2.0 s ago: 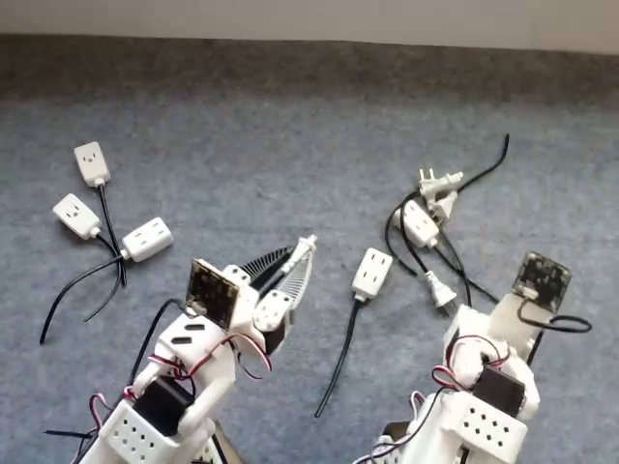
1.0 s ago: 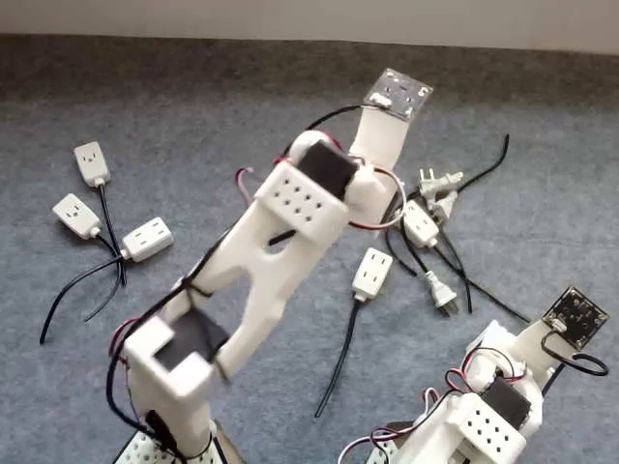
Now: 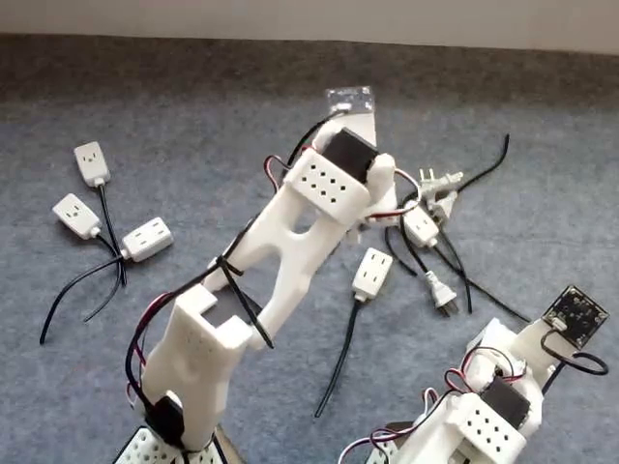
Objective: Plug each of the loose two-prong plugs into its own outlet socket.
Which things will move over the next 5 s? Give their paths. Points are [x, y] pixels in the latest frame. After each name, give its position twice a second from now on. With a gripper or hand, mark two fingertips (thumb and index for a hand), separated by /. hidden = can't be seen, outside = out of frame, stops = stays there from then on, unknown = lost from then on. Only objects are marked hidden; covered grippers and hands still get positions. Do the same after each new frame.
white right-angle plug with black cord: [353, 227] [224, 197] hidden hidden hidden hidden hidden hidden hidden hidden hidden
left gripper: [342, 225]/[360, 225] [210, 195]/[228, 197] [185, 253]/[203, 255] [189, 282]/[206, 285] [193, 284]/[211, 288] stops
right gripper: [502, 366]/[514, 375] [488, 338]/[504, 344] [431, 305]/[455, 308] [387, 279]/[422, 282] [365, 273]/[403, 281] [357, 266]/[394, 277] [360, 254]/[398, 265] [364, 265]/[395, 276] [349, 268]/[384, 275] [349, 270]/[380, 272] [349, 269]/[379, 270]

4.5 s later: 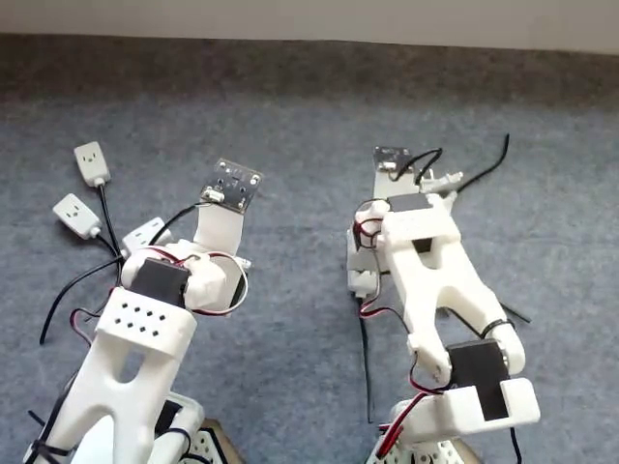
white four-slot socket with straight black cord: [362, 273] [362, 273] [361, 273] [361, 273] [347, 273] [314, 273] [281, 273] [264, 270] [265, 259] [276, 247] [280, 249]
left gripper: [193, 284]/[211, 288] [194, 282]/[211, 286] [194, 280]/[212, 284] [194, 279]/[212, 283] [194, 279]/[211, 283] [192, 279]/[210, 283] [191, 279]/[208, 283] [191, 279]/[208, 283] [190, 279]/[208, 283] [199, 275]/[216, 279] [221, 266]/[238, 272]
right gripper: [349, 270]/[380, 272] [349, 269]/[379, 270] [349, 268]/[382, 269] [348, 268]/[383, 269] [333, 271]/[363, 270] [301, 275]/[329, 267] [269, 279]/[295, 265] [252, 278]/[277, 261] [253, 267]/[279, 251] [295, 251]/[321, 238] [376, 242]/[405, 240]

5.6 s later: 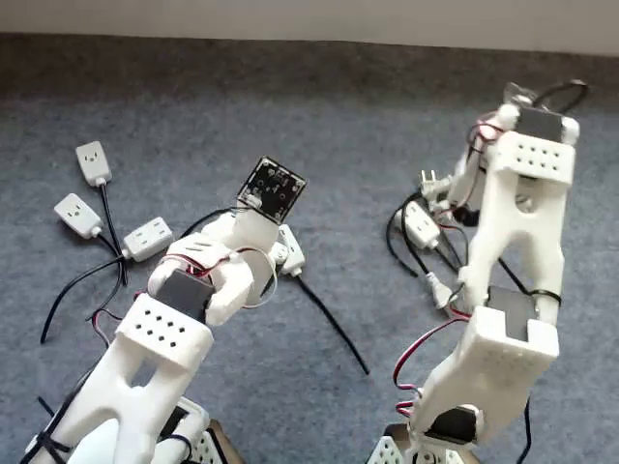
left gripper: [248, 256]/[264, 264] [252, 245]/[267, 255] [257, 235]/[270, 246] [260, 228]/[271, 241] [258, 229]/[269, 242] [255, 228]/[266, 241] [255, 227]/[266, 240] [249, 224]/[266, 240] [239, 211]/[268, 234] [230, 186]/[269, 204] [236, 207]/[283, 204]
right gripper: [474, 232]/[507, 242] [478, 276]/[509, 288] [482, 320]/[511, 334] [485, 347]/[512, 361] stops

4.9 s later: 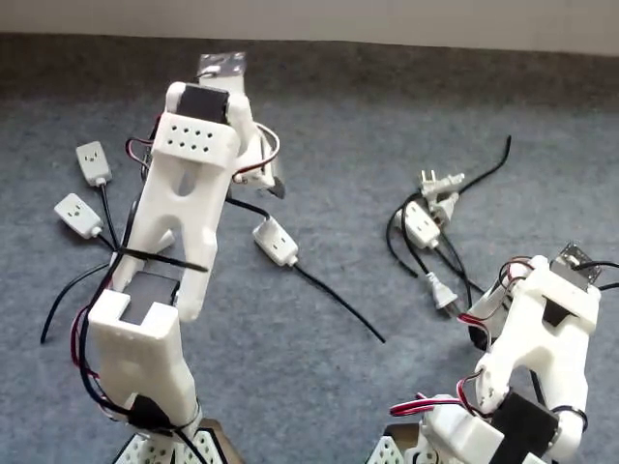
white right-angle plug with black cord: [264, 228] [264, 230] hidden hidden hidden hidden hidden hidden [272, 125] stops
white four-slot socket with straight black cord: [278, 243] [277, 245] [276, 246] [276, 222] [276, 144] [280, 80] [295, 89] [297, 114] [292, 122] stops
left gripper: [233, 198]/[281, 197] [248, 244]/[289, 233] [265, 263]/[304, 249] [265, 230]/[290, 214] [265, 153]/[291, 138] [268, 87]/[295, 75] [275, 85]/[311, 82] [268, 84]/[318, 84] [207, 95]/[258, 96] [68, 174]/[114, 177] [114, 244]/[161, 254]
human hand: outside outside outside outside outside outside [37, 455]/[43, 440] [29, 462]/[56, 450] outside outside outside

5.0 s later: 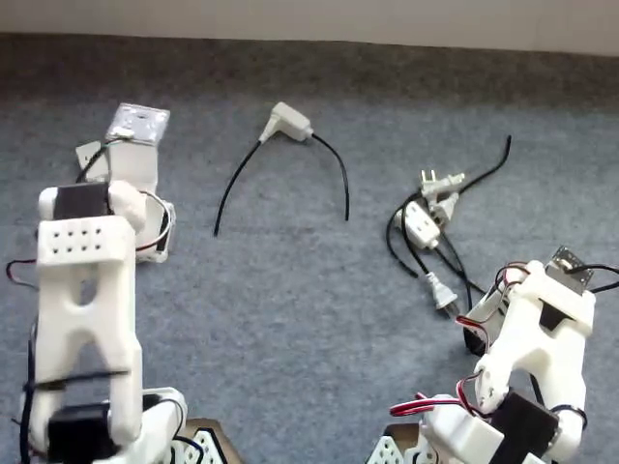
white four-slot socket with curved black cord: [147, 240] [148, 240] [148, 239] [149, 239] [150, 239] [162, 245] [228, 252] [255, 261] [278, 258] [262, 262] [253, 267]
left gripper: [114, 244]/[161, 254] [118, 229]/[154, 254] [122, 225]/[152, 251] [125, 220]/[151, 248] [132, 226]/[149, 254] [147, 237]/[161, 264] [212, 247]/[230, 270] [241, 259]/[268, 271] [265, 254]/[292, 269] [247, 256]/[275, 275] [237, 256]/[271, 276]

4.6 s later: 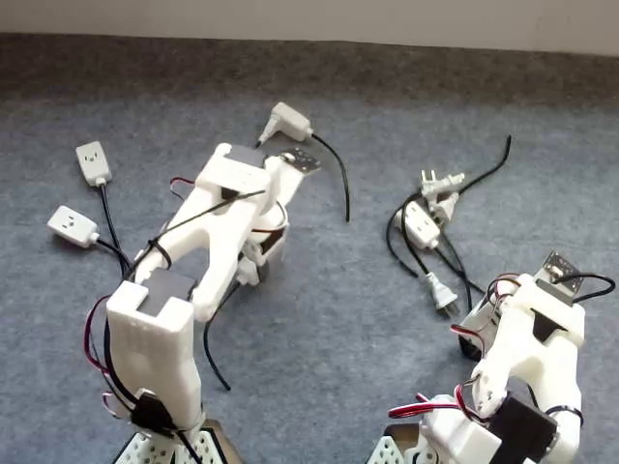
white straight plug with black cord: [441, 292] [441, 292] [441, 292] [441, 292] [441, 292] [441, 292] [441, 292] [441, 293] [437, 296] [428, 300] [419, 304]
left gripper: [242, 257]/[269, 276] [235, 256]/[272, 276] [230, 215]/[265, 234] [285, 218]/[321, 235] [327, 233]/[360, 250] [364, 251]/[394, 267] [401, 268]/[428, 284] [414, 279]/[442, 292] [418, 292]/[445, 306] [415, 293]/[437, 303] [410, 294]/[430, 303]
right gripper: [477, 356]/[504, 370] [477, 356]/[504, 370] [480, 358]/[507, 373] [543, 304]/[570, 321] [566, 314]/[591, 332] [579, 340]/[601, 359] [592, 366]/[611, 387] [595, 371]/[613, 392] stops

